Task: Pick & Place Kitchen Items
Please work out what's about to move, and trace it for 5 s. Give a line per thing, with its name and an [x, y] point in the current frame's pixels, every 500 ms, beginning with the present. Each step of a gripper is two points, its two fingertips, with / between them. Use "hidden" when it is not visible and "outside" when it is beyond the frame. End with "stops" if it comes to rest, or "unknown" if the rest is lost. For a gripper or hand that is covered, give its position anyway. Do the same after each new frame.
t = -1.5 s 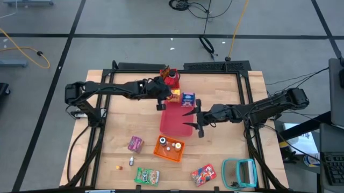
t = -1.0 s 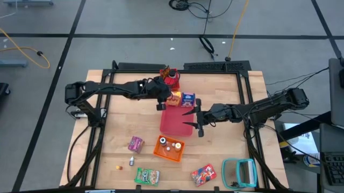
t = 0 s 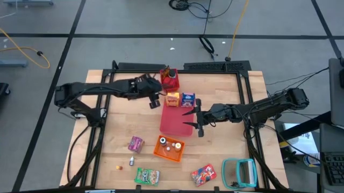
robot's left gripper: [158, 86]/[160, 92] [141, 83]/[145, 88] [131, 87]/[136, 92] [128, 97]/[130, 102] [133, 97]/[134, 103] [135, 95]/[136, 101] [135, 97]/[136, 101] [136, 100]/[136, 100] [135, 98]/[135, 100] [134, 98]/[134, 99] [131, 103]/[133, 107]

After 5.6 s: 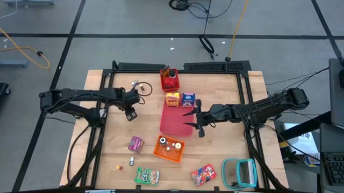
robot's left gripper: [130, 106]/[132, 111] [128, 110]/[130, 115] [129, 113]/[130, 114] [132, 111]/[133, 112] [148, 110]/[148, 111] [167, 113]/[167, 114] [172, 122]/[172, 123] [166, 138]/[166, 139] [164, 148]/[164, 149] [161, 151]/[162, 152] [161, 150]/[162, 152]

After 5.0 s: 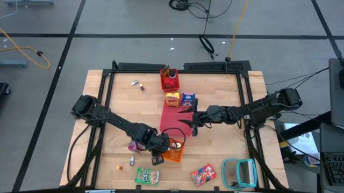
robot's left gripper: [161, 150]/[162, 152] [161, 150]/[162, 152] [161, 149]/[162, 153] [162, 143]/[163, 147] [153, 118]/[155, 121] [143, 98]/[146, 101] [139, 89]/[141, 91] [135, 86]/[137, 88] [132, 81]/[135, 82] [132, 80]/[134, 81] [134, 83]/[136, 84]

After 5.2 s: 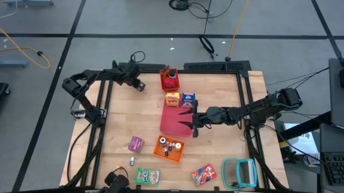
small silver bottle with white cap: hidden hidden hidden hidden hidden [158, 133] [160, 138] [162, 145] [162, 152] stops
robot's left gripper: [136, 82]/[138, 84] [136, 84]/[137, 84] [133, 84]/[134, 84] [140, 90]/[141, 91] [147, 106]/[147, 107] [155, 126]/[155, 127] [160, 144]/[160, 146] [163, 150]/[162, 151] [163, 148]/[163, 153] [164, 142]/[164, 147] [156, 112]/[158, 116]

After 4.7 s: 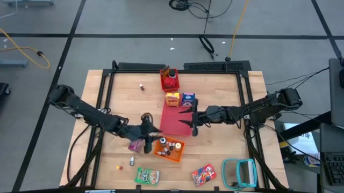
robot's left gripper: [163, 132]/[164, 137] [151, 105]/[154, 109] [140, 92]/[144, 94] [138, 85]/[142, 86] [140, 86]/[144, 86] [141, 87]/[145, 87] [139, 86]/[145, 86] [139, 88]/[144, 88] [139, 89]/[143, 90] [141, 90]/[142, 90] [148, 97]/[149, 98]

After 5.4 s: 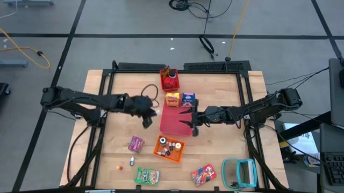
small brown bottle with white cap: [156, 112] [161, 132] [166, 145] [169, 148] [171, 149] [172, 150] stops
robot's left gripper: [156, 112]/[157, 113] [160, 133]/[160, 135] [167, 145]/[166, 147] [170, 149]/[169, 151] [171, 145]/[170, 148] [171, 144]/[170, 150] [164, 143]/[164, 149] [151, 141]/[153, 146] [138, 138]/[141, 142] [129, 139]/[134, 142] [129, 140]/[134, 142]

